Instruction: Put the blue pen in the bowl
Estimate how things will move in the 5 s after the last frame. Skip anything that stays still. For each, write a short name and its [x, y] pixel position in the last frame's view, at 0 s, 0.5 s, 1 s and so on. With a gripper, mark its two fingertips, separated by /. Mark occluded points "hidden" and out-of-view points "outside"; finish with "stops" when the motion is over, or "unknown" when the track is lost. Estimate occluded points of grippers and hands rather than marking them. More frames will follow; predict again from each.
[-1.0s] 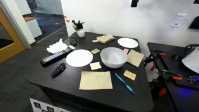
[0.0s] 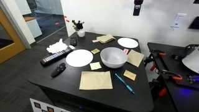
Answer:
blue pen: [125, 84] [125, 84] [125, 84] [125, 84] [125, 84] [125, 84] [125, 84] [125, 84] [125, 84] [124, 84] [122, 78]
gripper: [137, 11]/[136, 16] [143, 28]/[141, 35] [147, 41]/[141, 49] [146, 54]/[136, 63] [139, 64]/[129, 73] [133, 72]/[124, 83] [128, 74]/[119, 84] [127, 77]/[118, 87] [126, 78]/[118, 86] [123, 82]/[121, 84] [122, 81]/[120, 83]

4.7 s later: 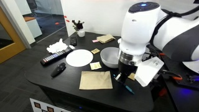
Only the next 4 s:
blue pen: [124, 84] [120, 73] [117, 62] [114, 54] [113, 56] [113, 58] stops
gripper: [122, 82]/[121, 83] [120, 79]/[118, 80] [115, 66]/[114, 68] [114, 50]/[113, 51] [118, 45]/[117, 46] [120, 43]/[116, 47] [121, 38]/[113, 44] [122, 26]/[113, 31] [123, 20]/[115, 24]

